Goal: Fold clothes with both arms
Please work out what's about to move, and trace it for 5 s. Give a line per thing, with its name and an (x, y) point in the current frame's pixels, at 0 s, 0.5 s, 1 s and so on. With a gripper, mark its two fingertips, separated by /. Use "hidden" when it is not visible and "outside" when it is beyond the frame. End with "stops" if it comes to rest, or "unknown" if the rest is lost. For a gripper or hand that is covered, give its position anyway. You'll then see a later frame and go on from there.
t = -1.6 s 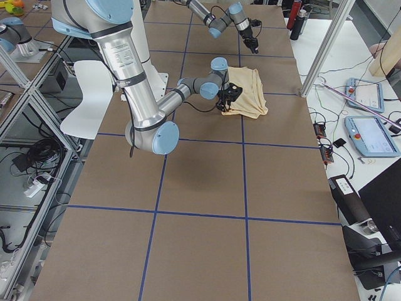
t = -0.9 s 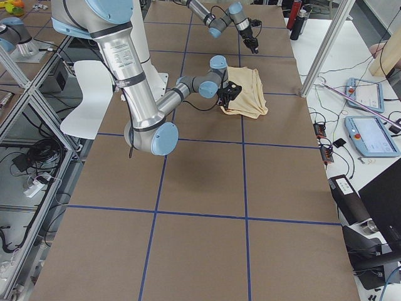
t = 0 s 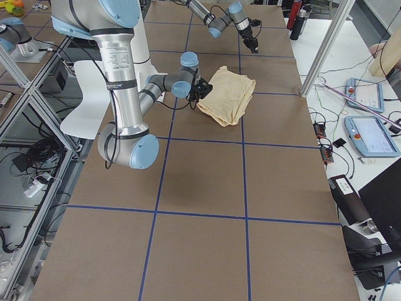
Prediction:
pale yellow shirt: (227, 96) (221, 97) (216, 98) (211, 98) (210, 98) (211, 98) (217, 94) (223, 90) (227, 89) (231, 88) (235, 87)
robot's left gripper: (254, 53)/(257, 53) (251, 53)/(254, 53) (236, 56)/(240, 55) (218, 68)/(223, 69) (214, 73)/(218, 74) (217, 74)/(218, 74) (227, 70)/(227, 70) (246, 68)/(246, 68) (262, 69)/(262, 69) (263, 64)/(266, 66) (258, 56)/(261, 58)
robot's right gripper: (198, 102)/(197, 102) (180, 95)/(179, 95) (182, 86)/(176, 92) (211, 82)/(199, 93) (221, 87)/(210, 98) (222, 88)/(211, 99) (223, 90)/(211, 100) (224, 92)/(212, 102) (230, 93)/(219, 104) (233, 89)/(222, 99) (224, 85)/(213, 94)

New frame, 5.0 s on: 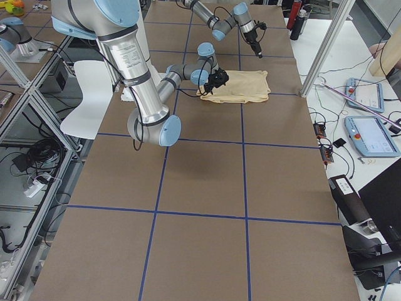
robot's left gripper: (258, 56)/(261, 58) (257, 56)/(260, 57) (257, 56)/(260, 57) (257, 56)/(260, 57) (257, 56)/(260, 57) (255, 54)/(259, 55) (247, 52)/(251, 51) stops
robot's right gripper: (225, 85)/(213, 94) (216, 88)/(204, 95) (210, 90)/(199, 97) (209, 93)/(201, 97) (206, 94)/(204, 95) (205, 92)/(205, 92) (204, 94)/(203, 94) (206, 91)/(201, 94) (207, 89)/(197, 95) stops

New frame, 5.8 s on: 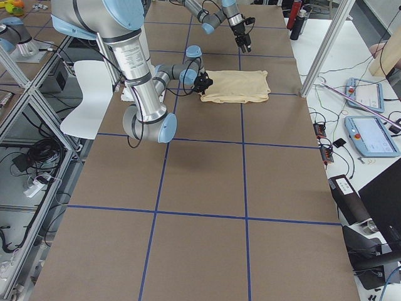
pale yellow shirt: (235, 87) (235, 87) (232, 87) (228, 88) (225, 89) (225, 89) (225, 89) (225, 89) (225, 89) (223, 88) (220, 87)
robot's left gripper: (245, 53)/(249, 52) (243, 54)/(248, 53) (228, 58)/(234, 57) (205, 62)/(213, 61) (195, 69)/(203, 69) (191, 72)/(198, 72) (191, 73)/(196, 73) (191, 74)/(196, 74) (193, 74)/(193, 74) (191, 70)/(191, 70) (184, 64)/(184, 64)
robot's right gripper: (204, 95)/(203, 95) (203, 94)/(203, 94) (199, 91)/(199, 92) (193, 91)/(192, 91) (191, 91)/(190, 92) (191, 91)/(190, 91) (191, 91)/(190, 91) (191, 91)/(190, 91) (191, 91)/(190, 92) (191, 91)/(190, 91) (186, 87)/(186, 88)

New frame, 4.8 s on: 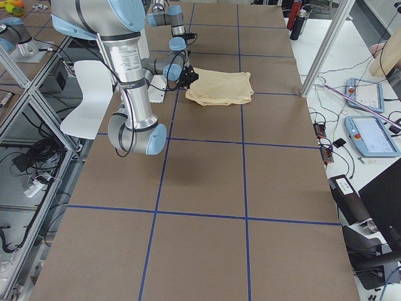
pale yellow shirt: (220, 87) (220, 88) (221, 88) (224, 88) (227, 88) (230, 88) stops
robot's left gripper: (185, 66)/(185, 66) (186, 61)/(186, 61) (211, 59)/(211, 59) (229, 57)/(229, 57) (239, 61)/(239, 61) (249, 64)/(250, 64) (254, 59)/(261, 59) (254, 51)/(259, 52) (252, 32)/(252, 36) (251, 7)/(246, 14) outside
robot's right gripper: (189, 89)/(188, 89) (185, 83)/(184, 83) (204, 83)/(204, 83) (224, 84)/(223, 85) (236, 87)/(236, 87) (247, 90)/(247, 90) (266, 83)/(259, 90) (274, 92)/(265, 101) (275, 115)/(271, 128) (273, 150)/(274, 167) (258, 182)/(262, 203)

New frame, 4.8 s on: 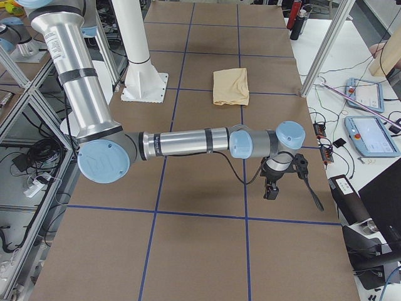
robot's left gripper: outside/(242, 1) outside stops
robot's right gripper: (263, 175)/(266, 195) (250, 186)/(254, 208) (237, 185)/(241, 206) (229, 189)/(233, 211) (230, 184)/(234, 206) (228, 178)/(233, 199) (227, 177)/(232, 198) (227, 174)/(233, 194) (227, 174)/(233, 193) (227, 174)/(233, 193) (226, 178)/(232, 197)

